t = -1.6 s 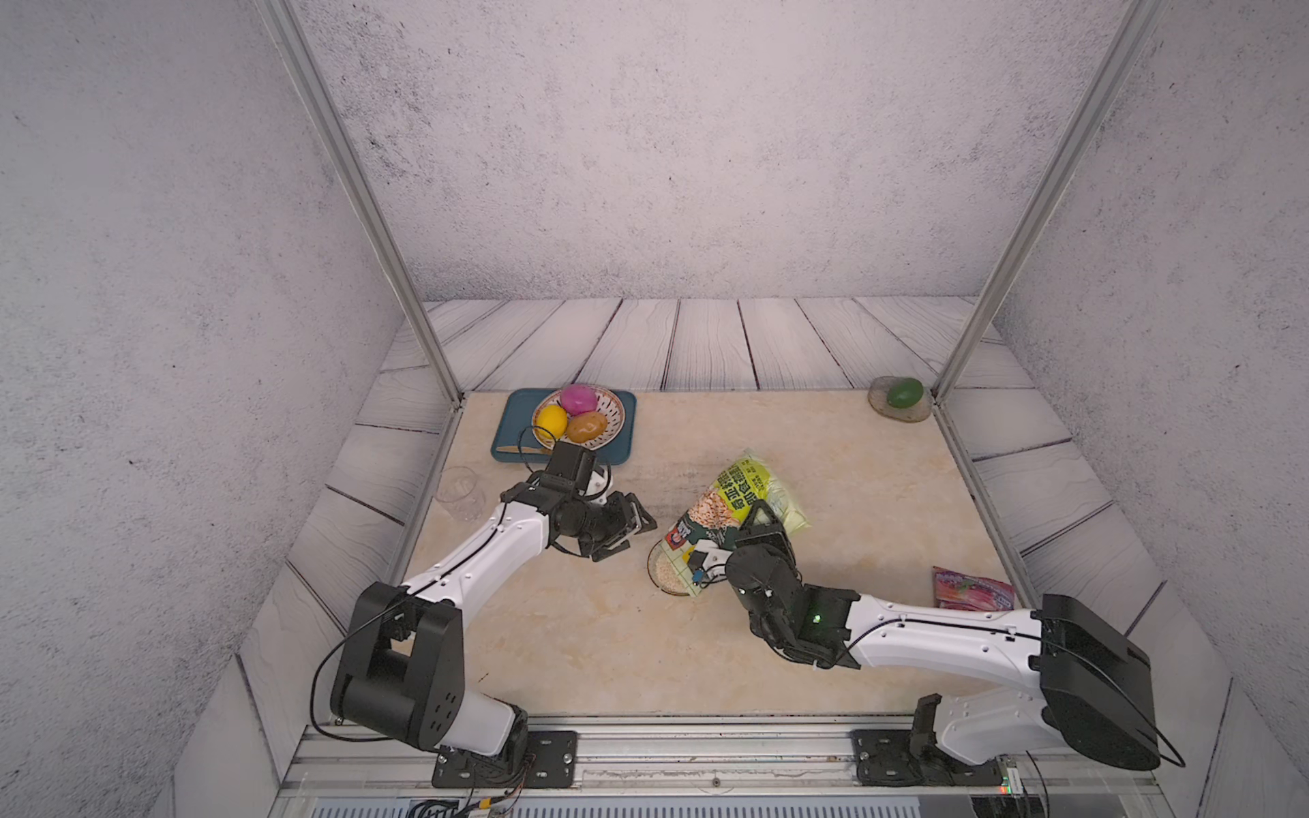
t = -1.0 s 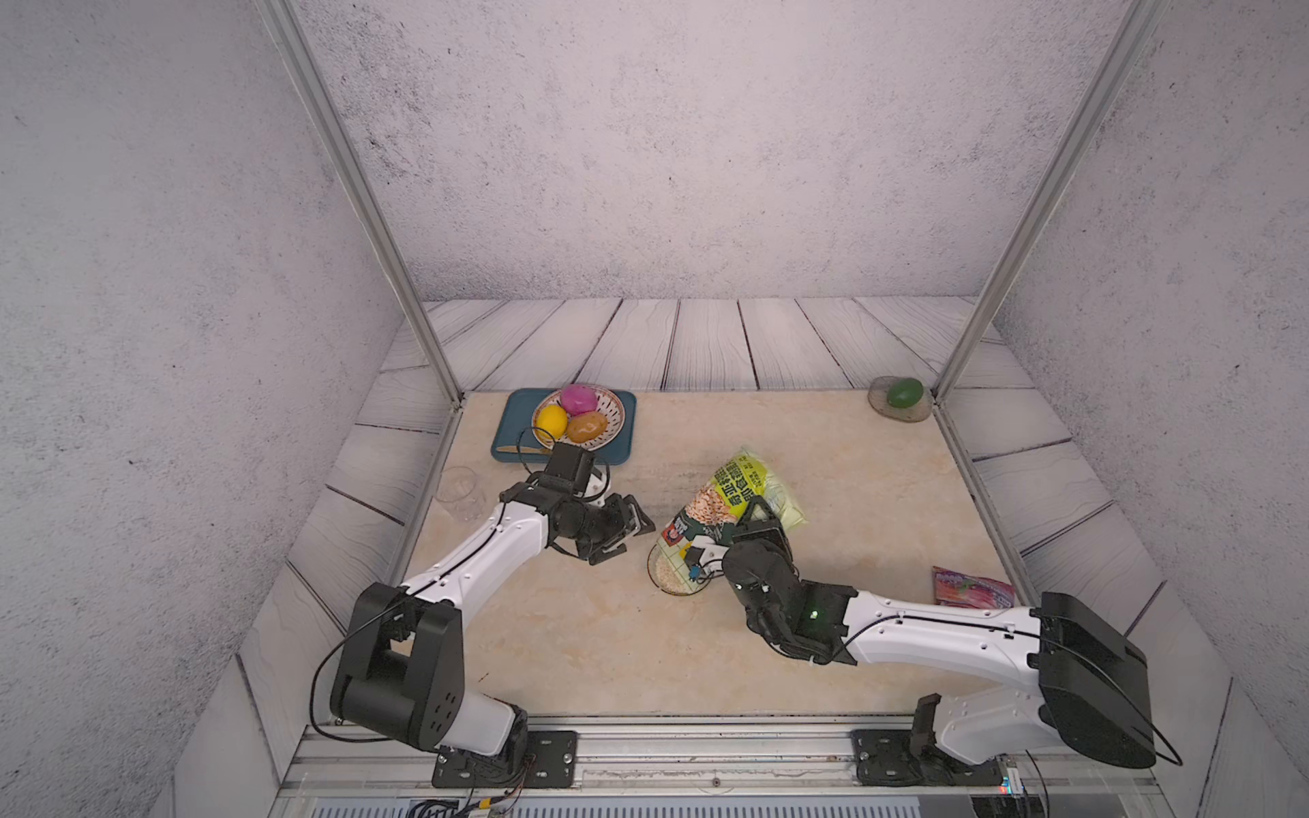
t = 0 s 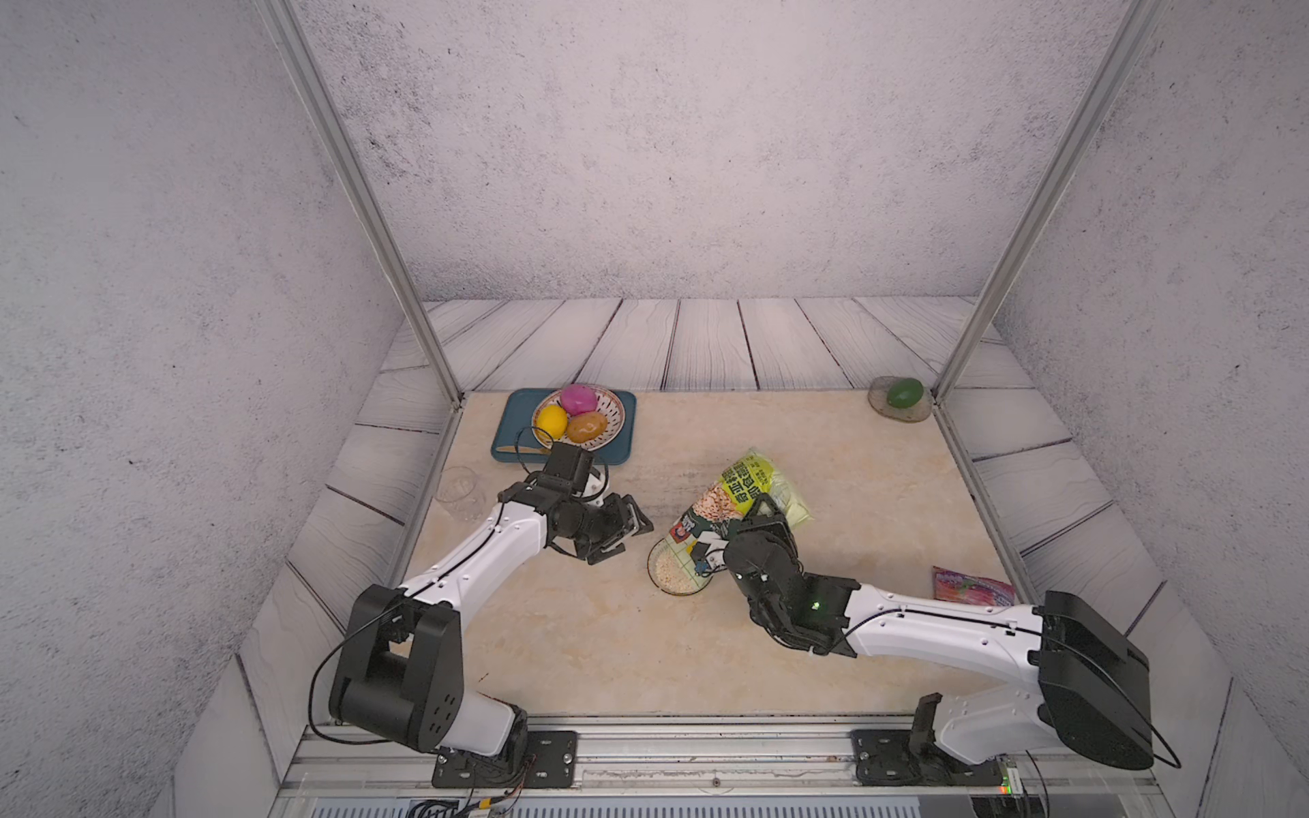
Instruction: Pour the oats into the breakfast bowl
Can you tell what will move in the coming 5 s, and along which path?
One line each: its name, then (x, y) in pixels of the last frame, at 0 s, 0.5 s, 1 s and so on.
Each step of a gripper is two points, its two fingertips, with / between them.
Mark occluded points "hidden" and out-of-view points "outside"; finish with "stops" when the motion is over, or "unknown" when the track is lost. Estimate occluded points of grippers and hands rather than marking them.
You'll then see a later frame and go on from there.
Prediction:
green bag of oats: (736, 511) (748, 515) (760, 518) (763, 528) (759, 542) (755, 532) (779, 505) (774, 506) (768, 515) stops
robot's left gripper: (624, 547)/(652, 527) (623, 546)/(651, 526) (623, 545)/(650, 525) (622, 542)/(650, 522) (621, 526)/(648, 507) (615, 515)/(642, 496) (615, 508)/(641, 488) (619, 513)/(646, 492) (632, 509)/(662, 489) (651, 474)/(681, 459) (644, 491)/(673, 475)
robot's right gripper: (767, 505)/(763, 495) (771, 507)/(768, 497) (791, 522)/(791, 510) (801, 537)/(804, 525) (801, 555)/(807, 544) (798, 559)/(810, 550) (803, 538)/(816, 538) (785, 546)/(797, 546) (773, 553)/(812, 555) (803, 540)/(853, 541) (786, 540)/(825, 531)

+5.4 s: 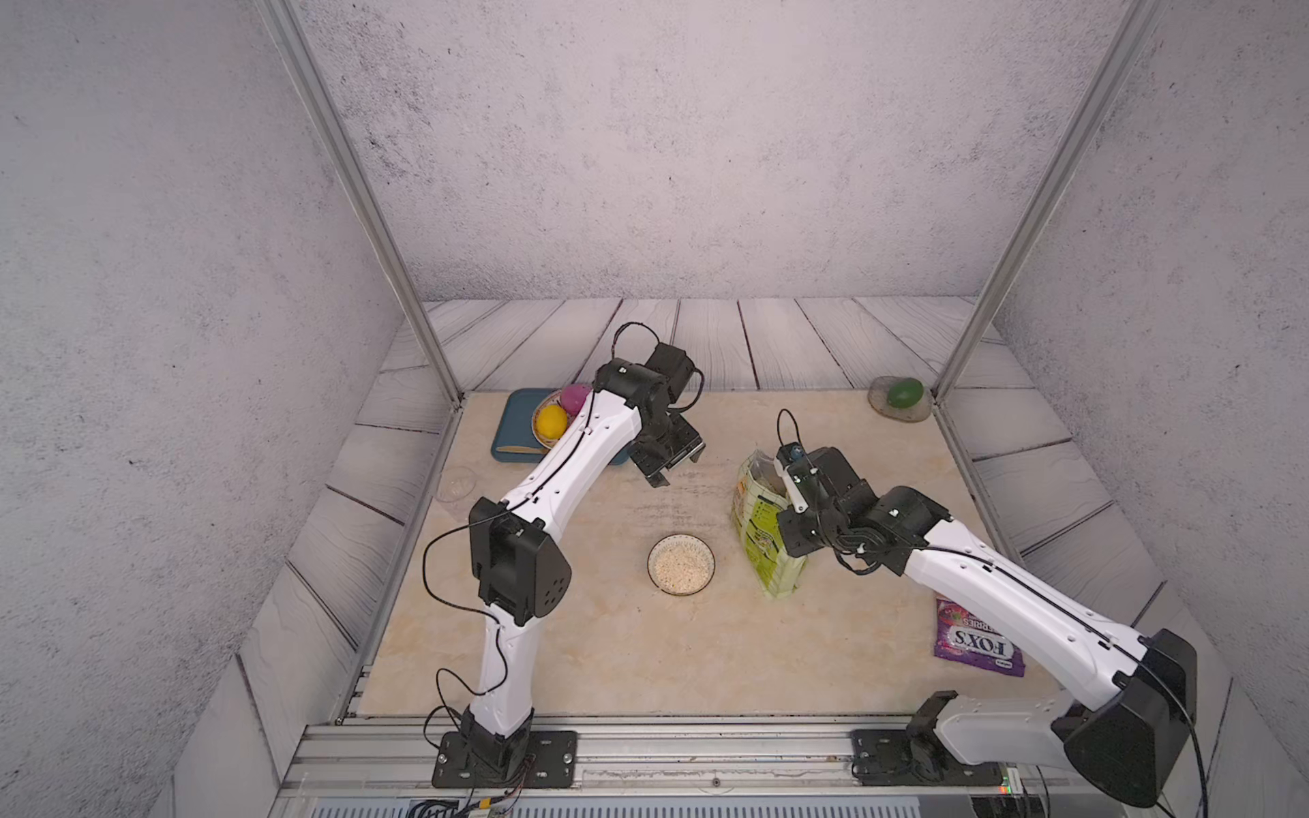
green bag of oats: (771, 524) (777, 550) (781, 555) (784, 555) (785, 552) (771, 544) (763, 541) (761, 538) (765, 540) (773, 546) (777, 550)
robot's left gripper: (668, 483)/(694, 461) (699, 490)/(722, 464) (739, 505)/(755, 482) (757, 494)/(758, 494) (749, 479)/(750, 478) (740, 471)/(740, 470) (732, 471)/(732, 470) (732, 470)/(733, 469) (716, 471)/(733, 449) (654, 487)/(696, 459) (655, 511)/(697, 489)
robot's right gripper: (789, 521)/(790, 520) (804, 548)/(806, 547) (807, 562)/(809, 561) (809, 562)/(810, 561) (830, 548)/(832, 547) (813, 551)/(814, 550) (802, 558)/(817, 549) (782, 543)/(804, 529) (793, 536)/(794, 535) stops

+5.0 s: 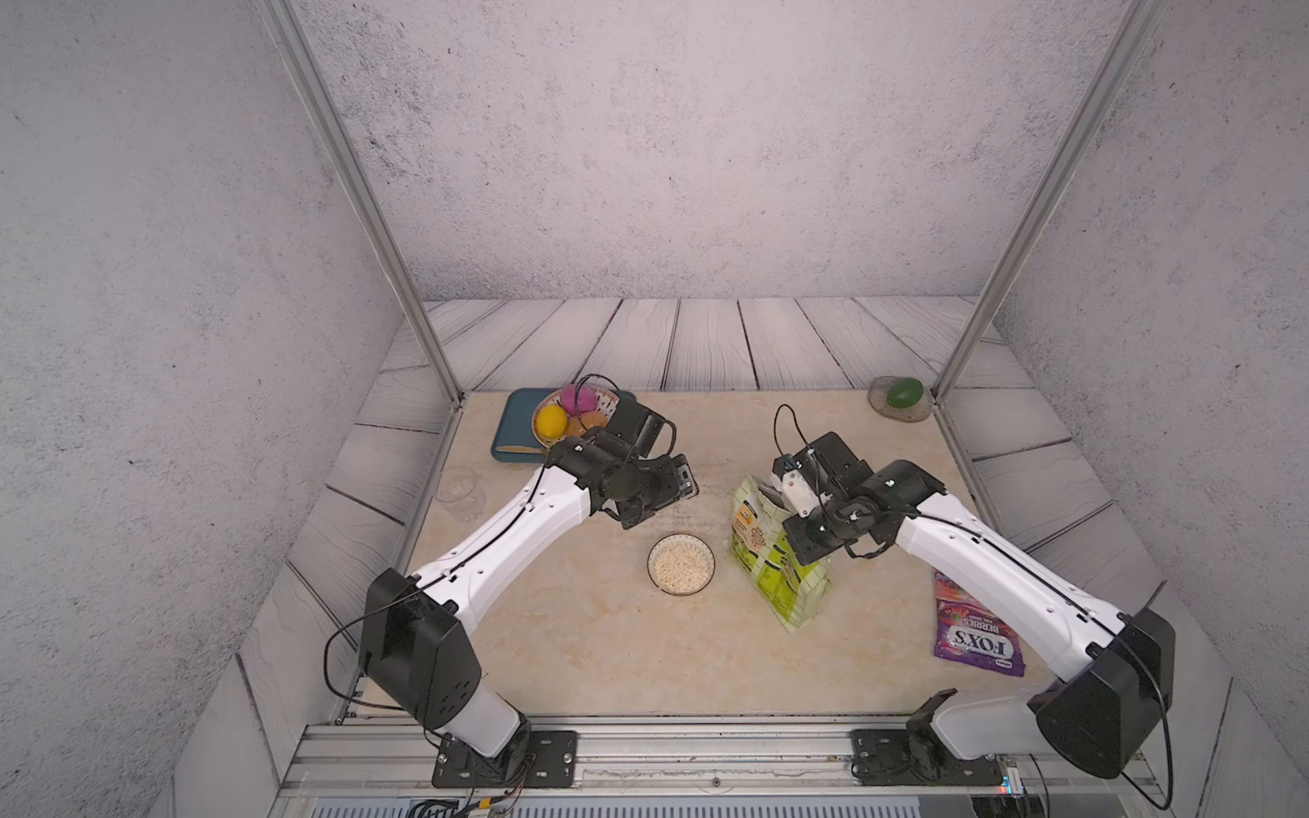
robot's right gripper: (795, 542)/(797, 541) (789, 545)/(800, 539) (791, 537)/(799, 535) (787, 522)/(788, 521) (775, 511)/(793, 505) (781, 507)/(783, 507) (775, 506)/(790, 500) (770, 490)/(772, 490) (778, 521)/(799, 511) (791, 522)/(797, 519) (807, 543)/(809, 542)

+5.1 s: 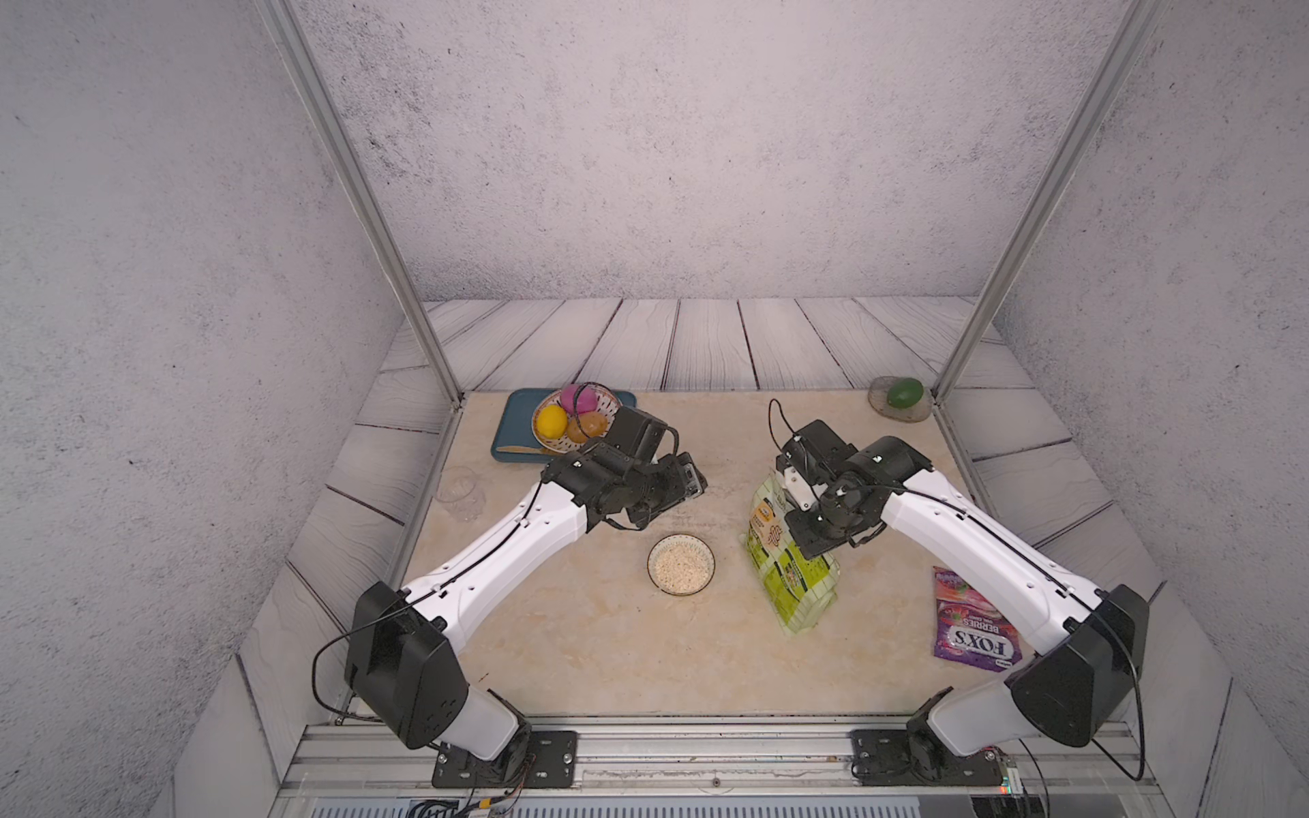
green bag of oats: (792, 550) (792, 552) (792, 552) (781, 544) (779, 544) (775, 541) (770, 535) stops
robot's left gripper: (669, 504)/(706, 483) (669, 504)/(705, 483) (663, 505)/(701, 485) (657, 503)/(695, 482) (651, 507)/(690, 486) (645, 508)/(686, 486) (638, 504)/(680, 481) (621, 500)/(671, 475) (502, 476)/(563, 455) (453, 533)/(508, 514) (481, 513)/(533, 505)
robot's right gripper: (807, 542)/(809, 541) (818, 556)/(821, 555) (795, 541)/(819, 533) (781, 512)/(793, 508) (777, 501)/(778, 501) (765, 483)/(767, 483) (755, 469)/(761, 468) (746, 469)/(782, 460) (840, 490)/(904, 488) (888, 518)/(948, 531) (859, 507)/(913, 511)

